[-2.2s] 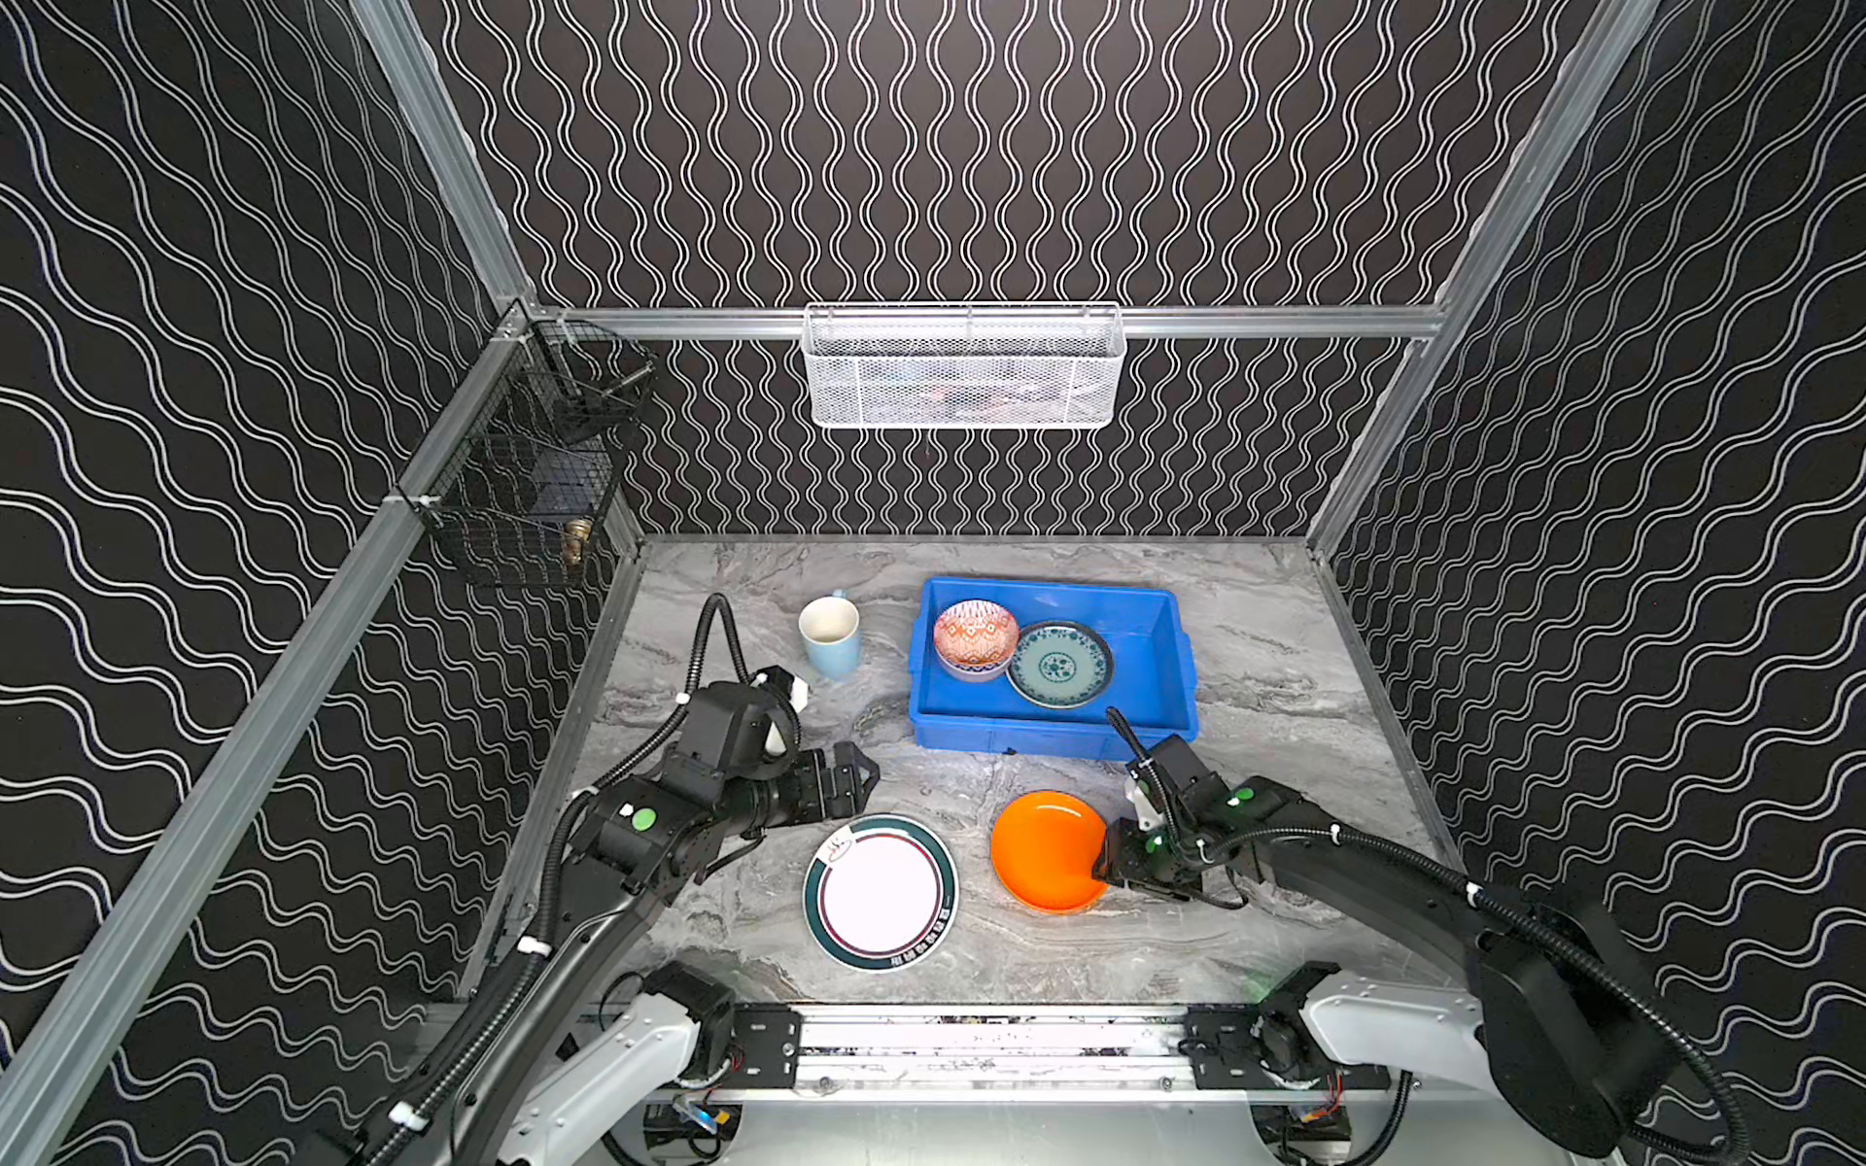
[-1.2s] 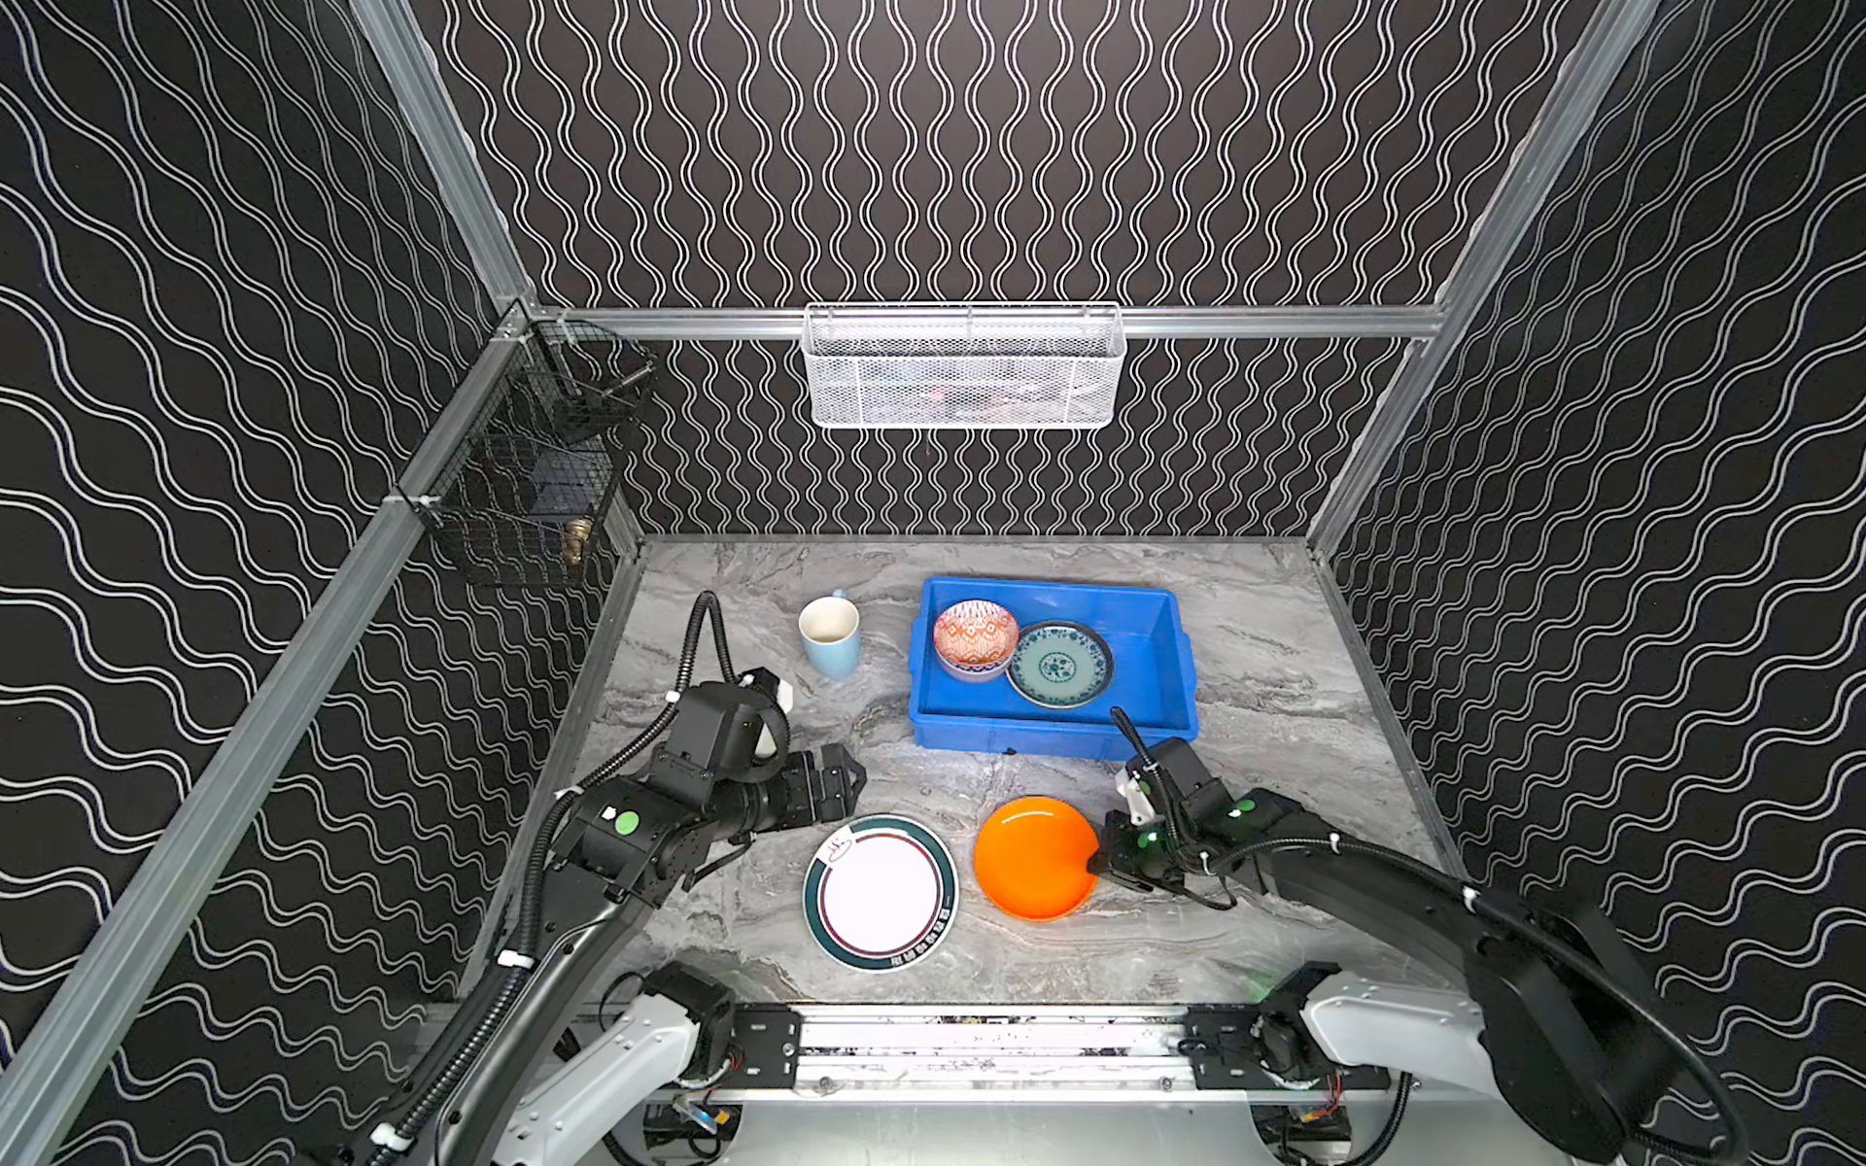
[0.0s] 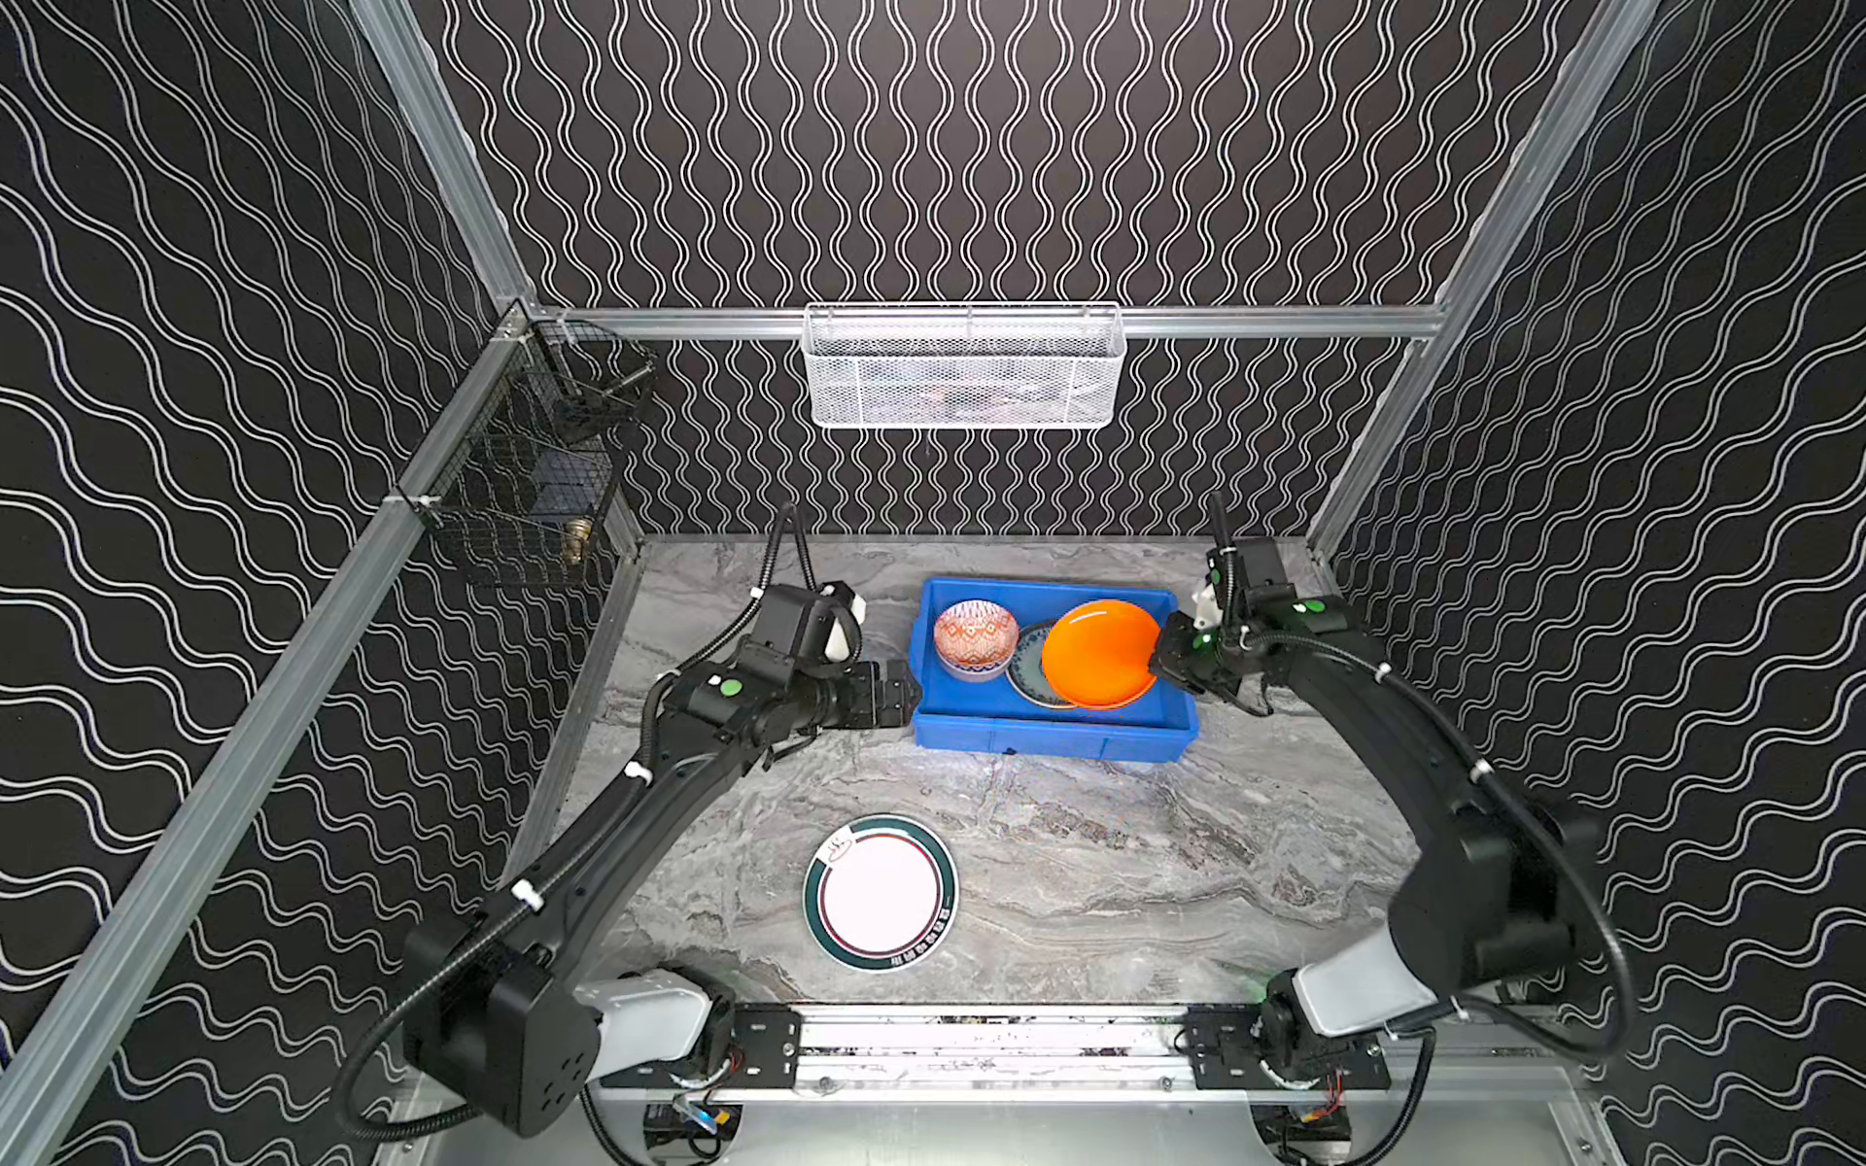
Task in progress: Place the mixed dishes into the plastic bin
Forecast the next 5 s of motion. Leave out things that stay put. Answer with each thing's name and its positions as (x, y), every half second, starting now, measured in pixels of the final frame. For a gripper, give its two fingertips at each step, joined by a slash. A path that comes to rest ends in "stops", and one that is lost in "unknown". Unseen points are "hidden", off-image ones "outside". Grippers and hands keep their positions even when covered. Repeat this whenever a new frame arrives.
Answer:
orange plate: (1105, 653) (1082, 650) (1065, 646) stops
robot's left gripper: (849, 695)/(917, 691) (871, 677)/(937, 677) (874, 674)/(939, 675) (866, 679)/(932, 680) (834, 731)/(902, 731) (798, 832)/(866, 812) (792, 898)/(853, 861) (795, 924)/(846, 886) (813, 919)/(852, 889) (829, 900)/(869, 870) (881, 884)/(925, 862)
robot's right gripper: (1152, 668)/(1154, 669) (1128, 653)/(1130, 653) (1111, 646)/(1113, 646) (1093, 657)/(1110, 664) (1075, 647)/(1109, 657) (1012, 803)/(1047, 803) (958, 879)/(986, 874) (947, 890)/(970, 886) (949, 886)/(969, 883) (973, 866)/(993, 866) (1006, 846)/(1025, 847)

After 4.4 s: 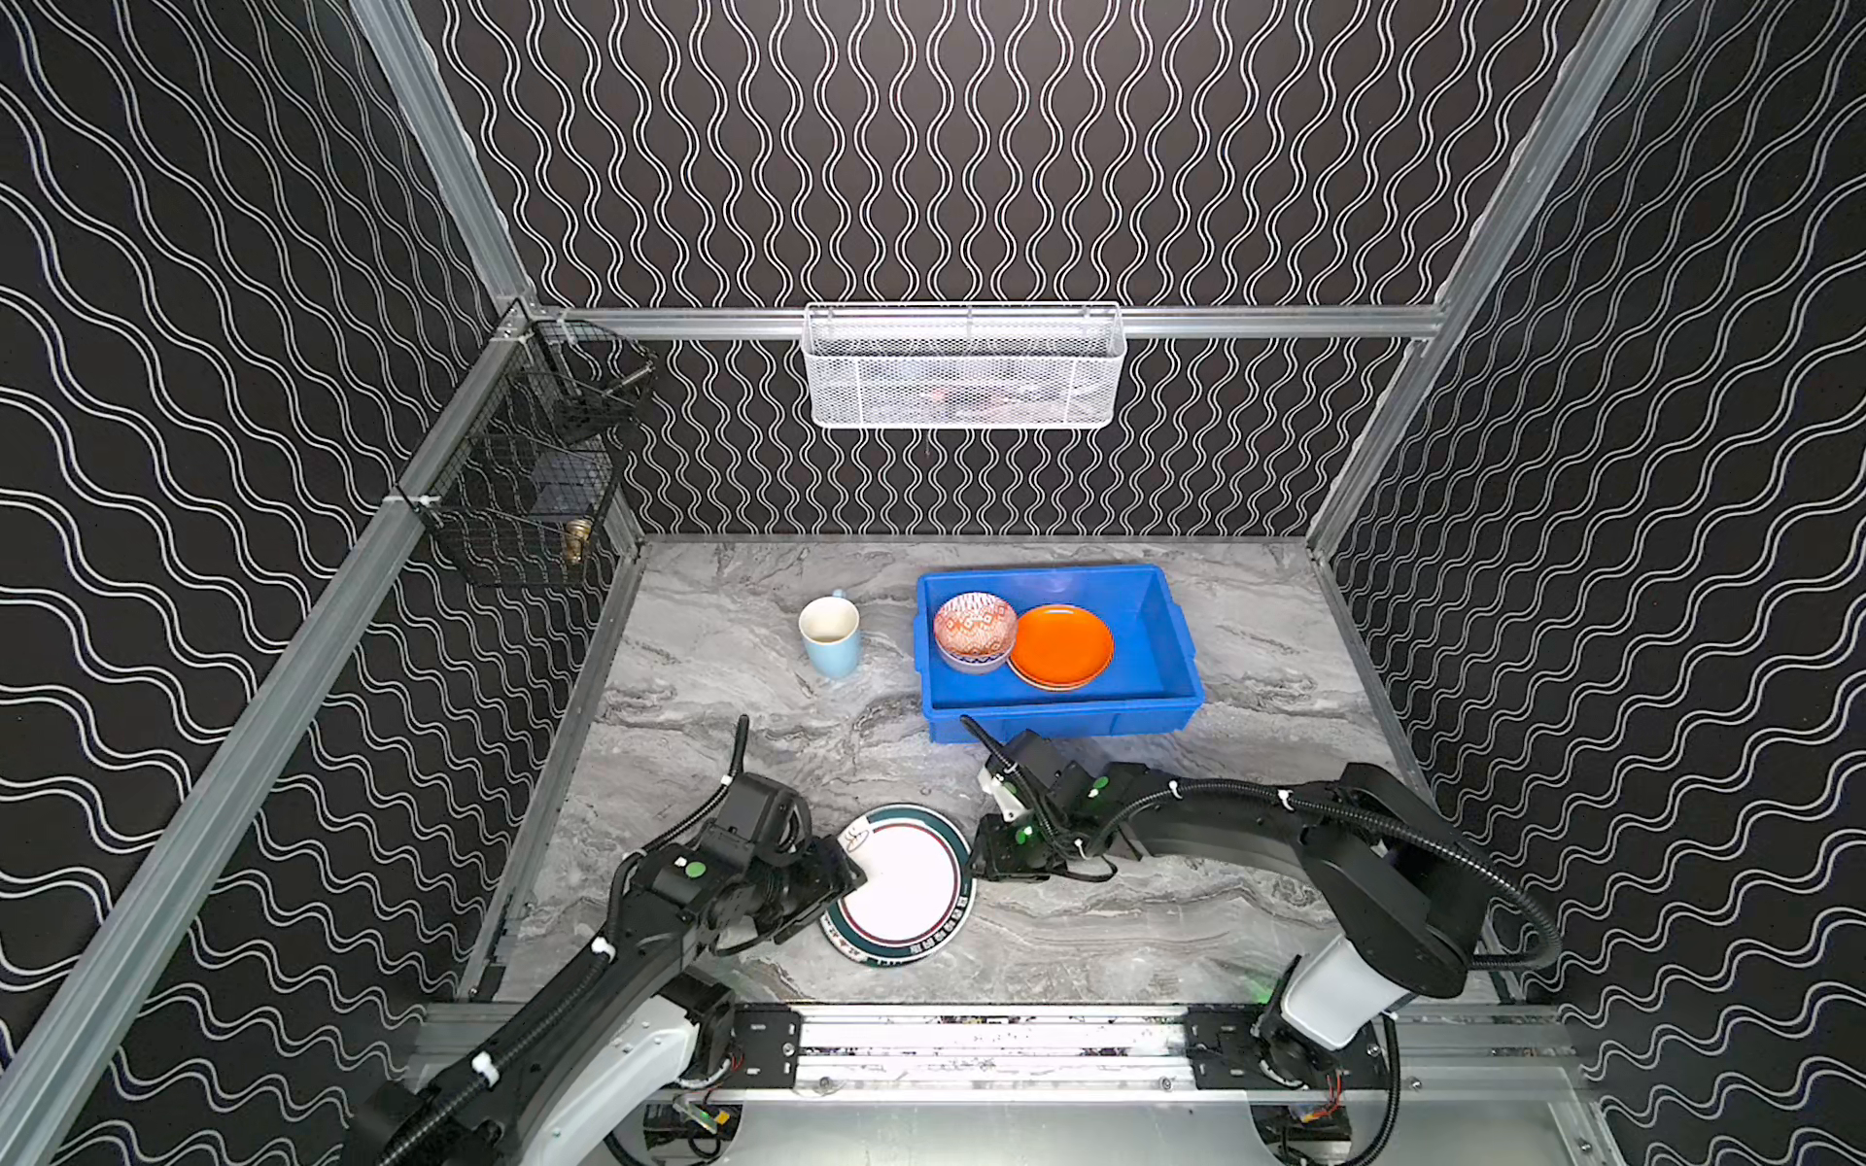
white plate with green and red rings: (898, 883) (915, 877) (913, 880) (915, 878) (915, 880) (928, 870) (955, 851) (968, 820) (995, 755) (1059, 671) (1098, 631)
robot's left gripper: (825, 906)/(864, 876) (874, 887)/(916, 865) (885, 838)/(935, 820) (839, 883)/(891, 863) (838, 892)/(887, 872) (843, 879)/(893, 861) (837, 842)/(899, 823) (833, 823)/(896, 805) (821, 776)/(894, 757) (852, 716)/(925, 702) (882, 687)/(952, 677)
robot's right gripper: (969, 869)/(988, 869) (1002, 848)/(1021, 849) (1028, 837)/(1052, 837) (984, 869)/(1009, 864) (982, 869)/(991, 868) (995, 857)/(997, 857) (1022, 835)/(1023, 835) (1032, 820)/(1034, 821) (1057, 743)/(1058, 744) (1126, 666)/(1127, 666) (1168, 629)/(1169, 630)

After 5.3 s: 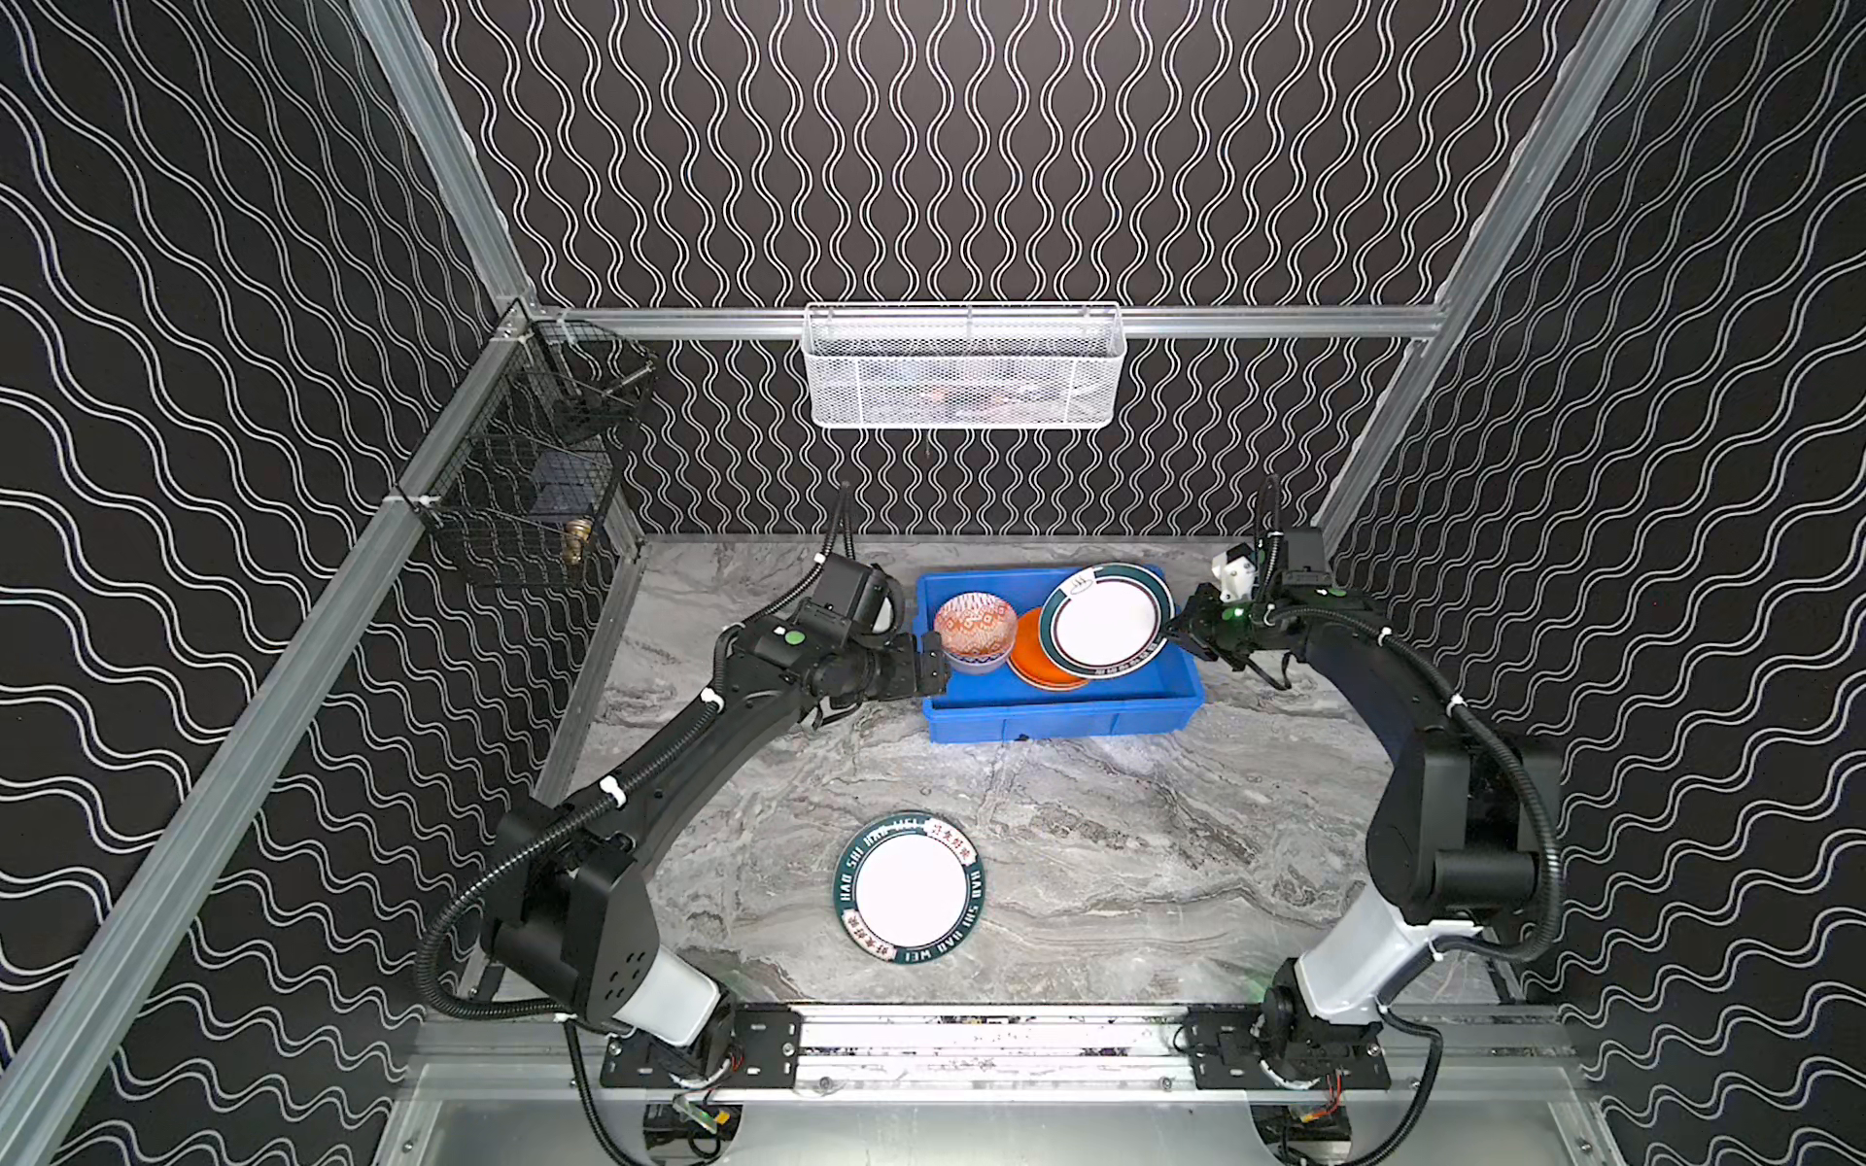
white plate with green and red rings: (1105, 621) (1088, 633) (1061, 638) stops
robot's left gripper: (878, 680)/(945, 669) (868, 681)/(932, 667) (862, 688)/(925, 673) (860, 693)/(921, 677) (862, 696)/(923, 679) (860, 696)/(921, 679) (845, 715)/(908, 699) (811, 825)/(872, 796) (784, 834)/(848, 801) (763, 849)/(831, 814) (774, 836)/(841, 802)
robot's right gripper: (1162, 630)/(1164, 631) (1142, 637)/(1143, 638) (1114, 642)/(1116, 643) (1104, 654)/(1121, 661) (1108, 667)/(1127, 673) (1101, 662)/(1122, 669) (1121, 609)/(1154, 620) (1038, 790)/(1071, 791) (973, 872)/(1002, 870) (961, 879)/(981, 878) (962, 871)/(964, 871)

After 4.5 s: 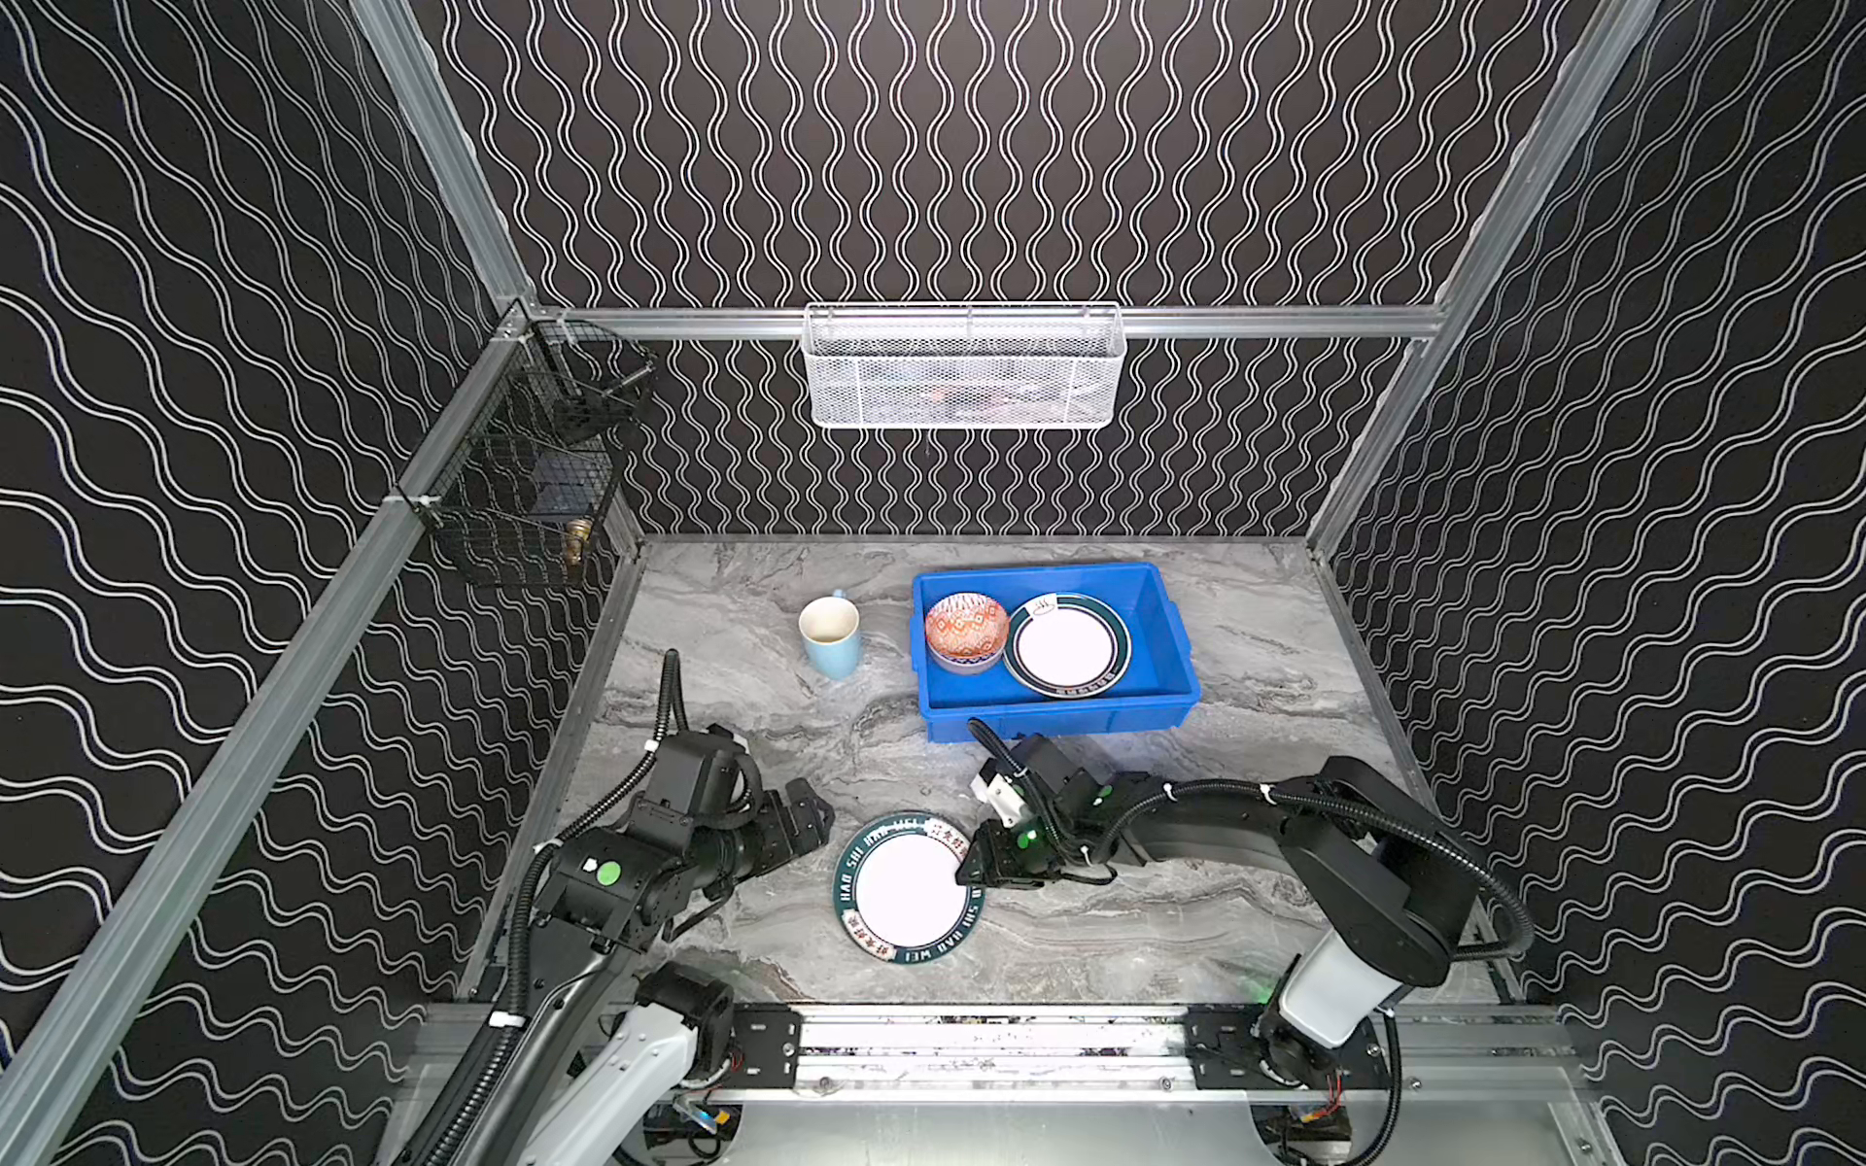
white plate with lettered green rim: (910, 889) (904, 889) (939, 837) (1005, 729) (1061, 664) (1084, 632) (1071, 636) stops
robot's left gripper: (764, 848)/(831, 814) (776, 834)/(843, 800) (795, 770)/(862, 742) (825, 701)/(891, 678) (855, 672)/(918, 653) (866, 678)/(927, 660) (872, 682)/(932, 664) (875, 687)/(934, 669) (879, 693)/(937, 675) (888, 681)/(946, 667) (897, 701)/(957, 694)
robot's right gripper: (960, 879)/(979, 878) (965, 871)/(967, 871) (1002, 818)/(1003, 818) (1114, 670)/(1116, 671) (1148, 637)/(1150, 638) (1136, 633)/(1137, 634) (1120, 635)/(1124, 638) (1095, 636)/(1122, 645) (1111, 646)/(1145, 652) (1127, 640)/(1164, 646) (1174, 671)/(1217, 678)

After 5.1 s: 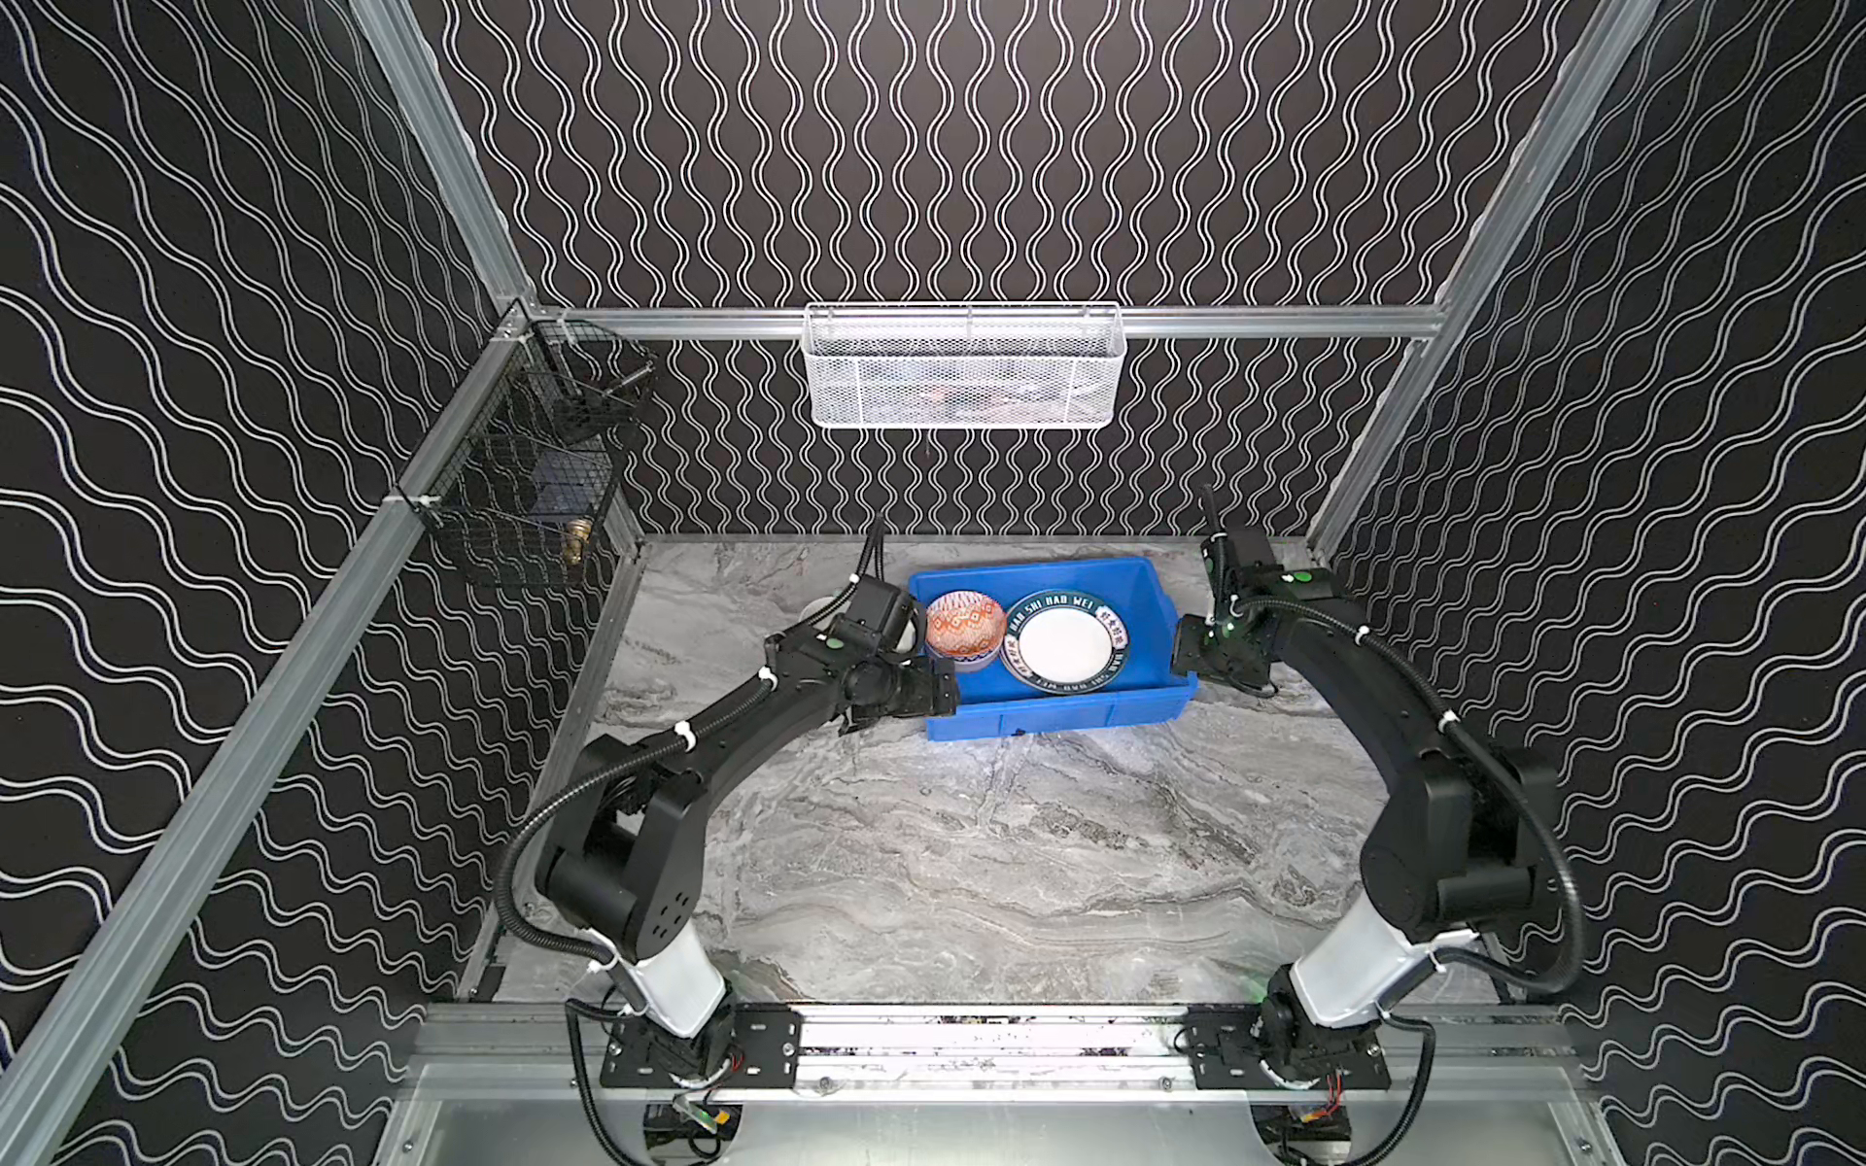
white plate with lettered green rim: (1064, 644) (1064, 644) (1061, 664) (1058, 683) (1055, 703) (1048, 758) (1041, 778) stops
blue plastic bin: (1050, 647) (1050, 647) (1045, 667) (1040, 686) (1035, 705) (1028, 758) (1021, 778) stops
red patterned bowl: (962, 630) (962, 630) (958, 643) (954, 657) (951, 670) (934, 727) (924, 749) stops
robot's left gripper: (897, 700)/(956, 694) (907, 695)/(957, 694) (917, 694)/(957, 693) (913, 706)/(952, 705) (887, 746)/(928, 746) (875, 822)/(918, 823) (854, 846)/(909, 846) (809, 722)/(870, 711) (790, 632)/(841, 614) (799, 640)/(836, 628) (814, 637)/(824, 633)
robot's right gripper: (1177, 667)/(1220, 674) (1177, 659)/(1214, 667) (1173, 675)/(1197, 681) (1180, 699)/(1192, 702) (1166, 765)/(1179, 768) (1164, 830)/(1181, 833) (1153, 816)/(1191, 824) (1134, 741)/(1183, 747) (1133, 714)/(1181, 717) stops

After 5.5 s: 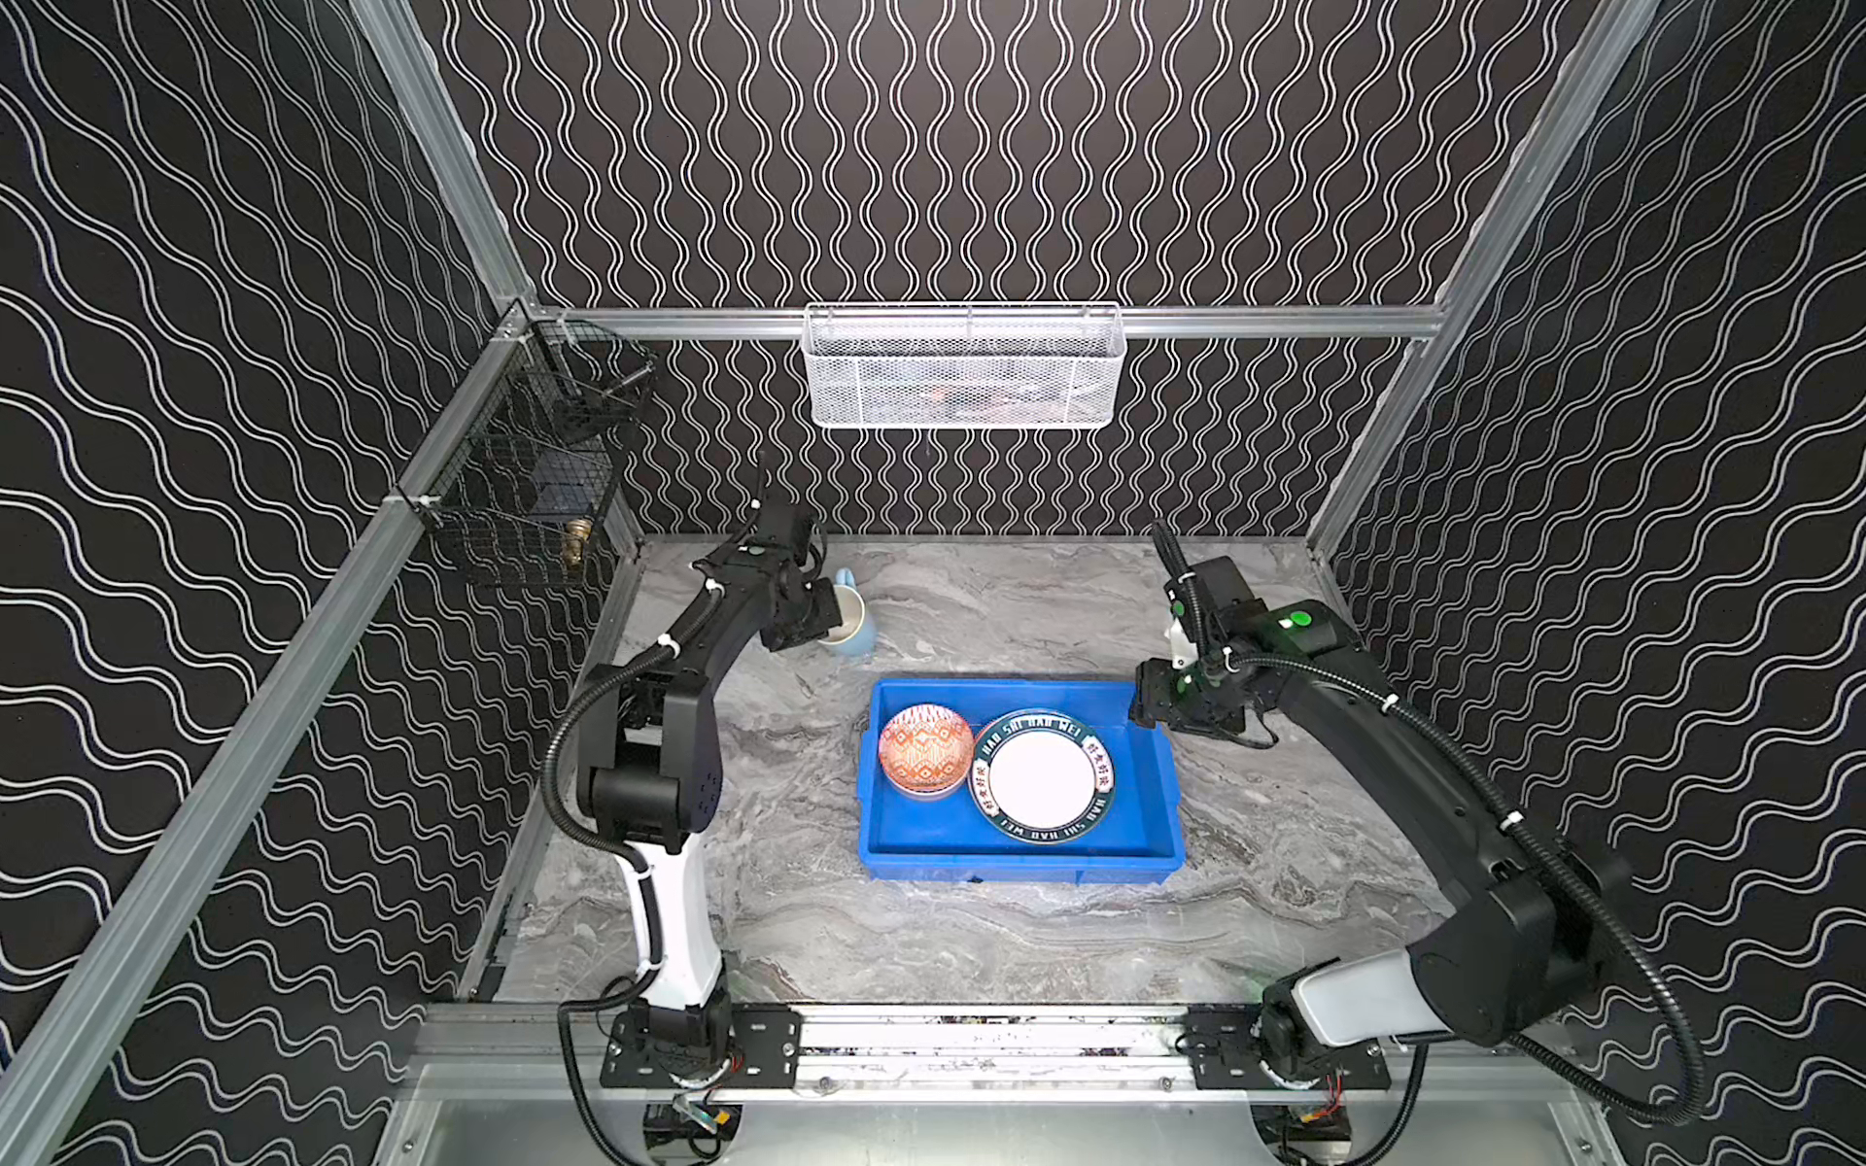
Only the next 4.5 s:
light blue mug: (843, 615) (878, 647) (901, 770) (926, 802) (1016, 804) (1119, 819) (1134, 838) (1132, 844) (1103, 826) (954, 792)
robot's left gripper: (815, 628)/(820, 627) (844, 660)/(850, 659) (865, 775)/(871, 775) (893, 810)/(899, 811) (966, 791)/(972, 792) (1095, 804)/(1101, 807) (1100, 830)/(1106, 833) (1097, 840)/(1103, 842) (1101, 803)/(1107, 806) (915, 788)/(921, 789)
robot's right gripper: (1133, 715)/(1180, 720) (1131, 743)/(1181, 749) (1147, 785)/(1196, 789) (1171, 812)/(1222, 817) (1192, 822)/(1246, 830) (1217, 820)/(1275, 833) (1238, 836)/(1298, 851) (1245, 844)/(1305, 860) (1236, 840)/(1298, 855) (1192, 809)/(1249, 820)

